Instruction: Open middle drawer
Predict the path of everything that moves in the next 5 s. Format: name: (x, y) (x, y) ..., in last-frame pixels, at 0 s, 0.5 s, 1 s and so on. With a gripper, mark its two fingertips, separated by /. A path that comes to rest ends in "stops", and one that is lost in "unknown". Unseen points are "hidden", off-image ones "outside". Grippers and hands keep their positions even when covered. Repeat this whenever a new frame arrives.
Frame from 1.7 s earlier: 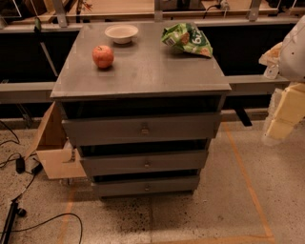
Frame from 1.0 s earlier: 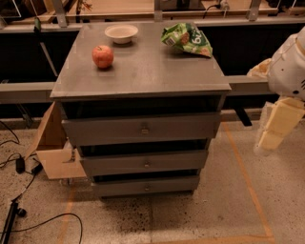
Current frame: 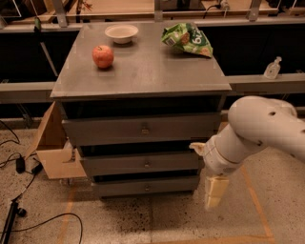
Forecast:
robot gripper: (190, 146)/(208, 208) (190, 143)/(207, 205) (189, 142)/(202, 201) (187, 144)/(196, 197) (184, 150)/(194, 198) (182, 147)/(192, 193) (182, 145)/(191, 188) (180, 146)/(188, 184) (179, 148)/(184, 177) (179, 151)/(181, 169) (179, 152)/(181, 167)

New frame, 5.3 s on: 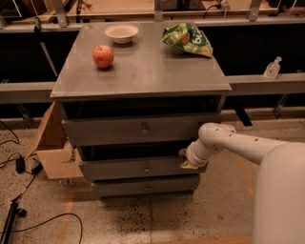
robot gripper: (179, 153)/(181, 166) (179, 153)/(181, 166) (179, 153)/(181, 166) (179, 151)/(185, 179) (179, 146)/(190, 190) (176, 144)/(188, 191) (173, 144)/(186, 191) (171, 146)/(183, 190) (171, 148)/(182, 188) (173, 151)/(181, 186) (174, 152)/(178, 182)

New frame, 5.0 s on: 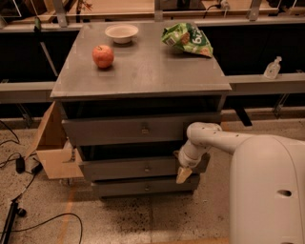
robot gripper: (174, 152)/(178, 182) (175, 155)/(178, 176) (175, 156)/(177, 173) (175, 156)/(177, 173) (175, 156)/(177, 173) (175, 156)/(177, 173) (175, 156)/(179, 183) (175, 158)/(182, 189) (175, 161)/(178, 183) (176, 178)/(178, 186) (178, 181)/(178, 185)

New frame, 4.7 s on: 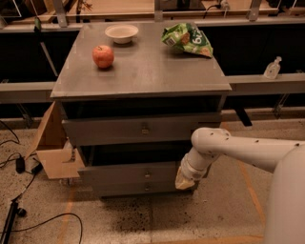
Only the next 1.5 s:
robot gripper: (177, 183)/(177, 187) (179, 180)/(179, 183) (180, 177)/(181, 180) (182, 174)/(182, 178)

